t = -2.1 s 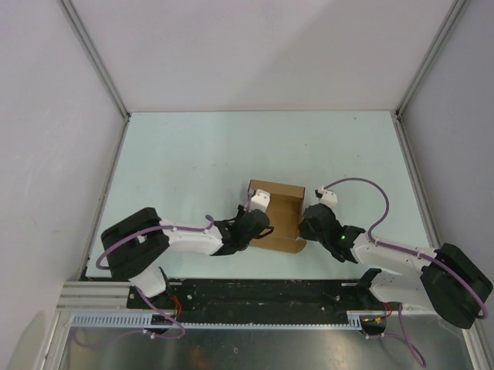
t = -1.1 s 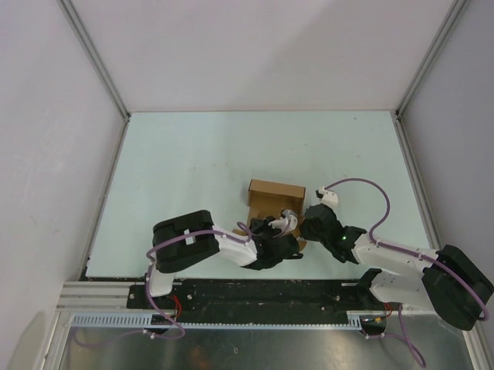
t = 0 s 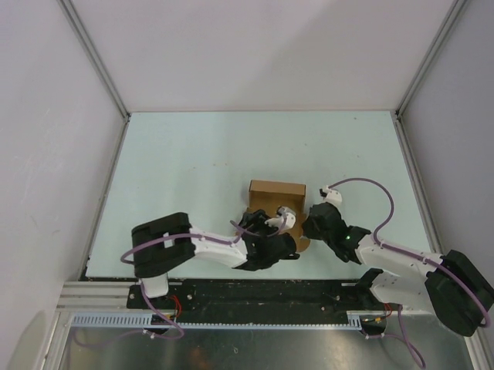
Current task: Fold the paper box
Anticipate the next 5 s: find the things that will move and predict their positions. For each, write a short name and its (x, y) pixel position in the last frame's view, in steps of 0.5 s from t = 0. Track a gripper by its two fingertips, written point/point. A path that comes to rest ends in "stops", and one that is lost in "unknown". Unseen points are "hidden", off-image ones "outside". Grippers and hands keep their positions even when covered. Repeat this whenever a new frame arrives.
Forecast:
brown cardboard box: (276, 216) (278, 216) (267, 224) stops
robot's left gripper: (247, 213)/(259, 220) (227, 208)/(244, 213) (216, 211)/(233, 215) (215, 217)/(235, 221) (219, 245)/(235, 245) (222, 255)/(237, 253) (222, 256)/(237, 253) (221, 256)/(234, 253) (228, 252)/(237, 250) (235, 250)/(241, 248) (240, 249)/(241, 249)
robot's right gripper: (304, 224)/(304, 224) (306, 222)/(306, 222) (293, 225)/(294, 224) (298, 218)/(308, 218) (305, 236)/(316, 240) (303, 240)/(309, 243) (303, 241)/(304, 242) (300, 243)/(300, 243) stops

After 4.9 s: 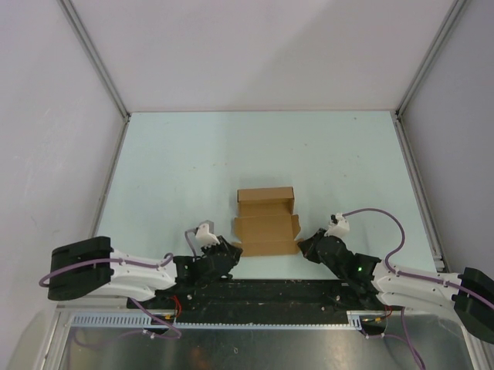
robot's right gripper: (299, 244)/(299, 244) (301, 242)/(301, 242) (298, 242)/(298, 242) (293, 242)/(293, 242) (291, 244)/(291, 244) (290, 246)/(290, 246) (286, 247)/(286, 247) (283, 246)/(283, 246) (285, 245)/(286, 245) (286, 245)/(288, 245) (288, 243)/(291, 243)

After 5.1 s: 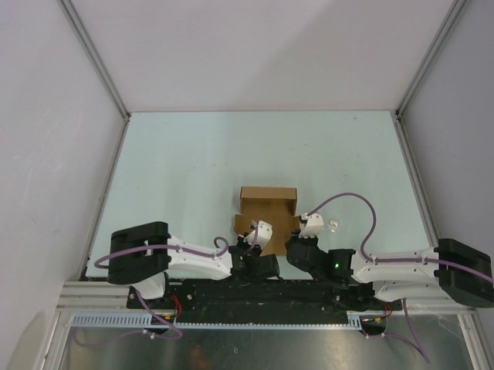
brown cardboard box: (268, 221) (268, 221) (268, 221) (269, 222) (269, 222) (269, 222) (269, 222) (267, 220) (245, 230) (249, 230) (249, 230)
robot's left gripper: (242, 246)/(244, 247) (243, 246)/(245, 247) (241, 245)/(246, 247) (247, 241)/(256, 245) (224, 213)/(237, 215) (218, 201)/(231, 204) (217, 202)/(230, 205) (213, 202)/(226, 204) (214, 204)/(226, 208) stops
robot's right gripper: (287, 243)/(290, 243) (286, 242)/(291, 242) (288, 240)/(293, 240) (291, 235)/(299, 235) (295, 237)/(312, 239) (296, 241)/(310, 243) (299, 242)/(305, 243) (300, 236)/(300, 236) (281, 221)/(281, 221) (286, 200)/(296, 194) (283, 235)/(298, 238)

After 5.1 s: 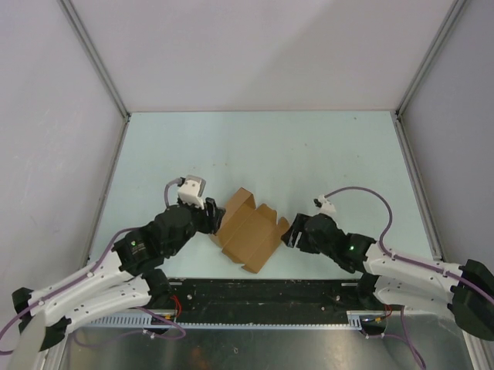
robot's left gripper: (210, 204)/(224, 208) (223, 207)/(235, 212) (235, 216)/(244, 222) (234, 215)/(242, 220) (234, 208)/(243, 212) (237, 210)/(244, 214) (238, 210)/(246, 214) (235, 202)/(251, 211) (237, 207)/(251, 217) (232, 204)/(244, 214) (228, 204)/(237, 212)
robot's right gripper: (283, 237)/(298, 240) (285, 231)/(297, 240) (292, 233)/(303, 242) (295, 234)/(306, 243) (295, 234)/(306, 243) (295, 234)/(306, 243) (296, 234)/(307, 243) (296, 235)/(307, 243) (297, 235)/(308, 244) stops

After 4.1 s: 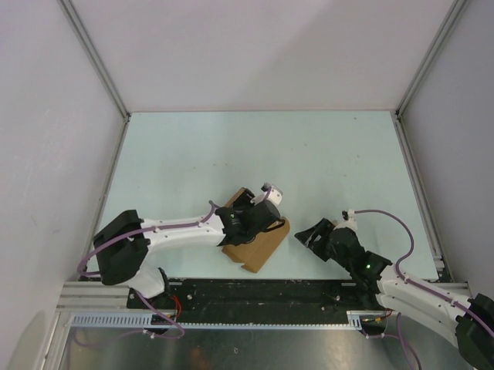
brown cardboard box: (249, 230) (249, 230) (249, 230) (250, 229) (251, 224) (253, 220) (250, 221) (247, 223) (253, 220) (249, 220) (248, 220)
robot's left gripper: (236, 205)/(249, 216) (231, 205)/(241, 215) (226, 202)/(234, 209) (224, 201)/(228, 204) (221, 198)/(222, 199) (231, 210)/(231, 211) (233, 227)/(233, 226) (231, 225)/(235, 224) (230, 223)/(236, 221) (229, 224)/(236, 221) (224, 223)/(234, 219)
robot's right gripper: (297, 235)/(308, 244) (298, 235)/(308, 243) (301, 237)/(312, 245) (302, 231)/(315, 238) (305, 220)/(318, 226) (315, 202)/(330, 206) (325, 208)/(344, 216) (331, 207)/(349, 217) (328, 211)/(345, 221) (327, 213)/(344, 222) (327, 215)/(341, 223)

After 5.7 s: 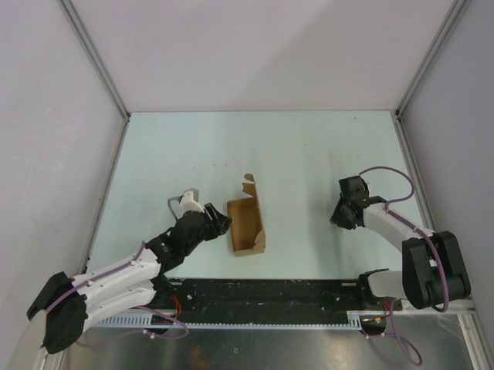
brown cardboard box: (248, 220) (248, 220) (248, 220) (248, 220) (248, 220) (248, 220) (248, 220) (249, 221) (252, 222) (265, 209) (278, 205)
small clear plastic bag: (333, 224) (336, 216) (330, 190) (277, 182) (242, 203) (242, 220) (243, 225) (243, 226) (244, 233) (258, 221) (272, 217)
robot's right gripper: (334, 221)/(338, 223) (337, 211)/(340, 213) (331, 188)/(333, 188) (280, 177)/(282, 177) (240, 197)/(242, 197) (238, 195)/(242, 194) (251, 191)/(268, 187) (248, 204)/(261, 198) (260, 200)/(260, 200) (268, 190)/(268, 190) (275, 184)/(275, 184)

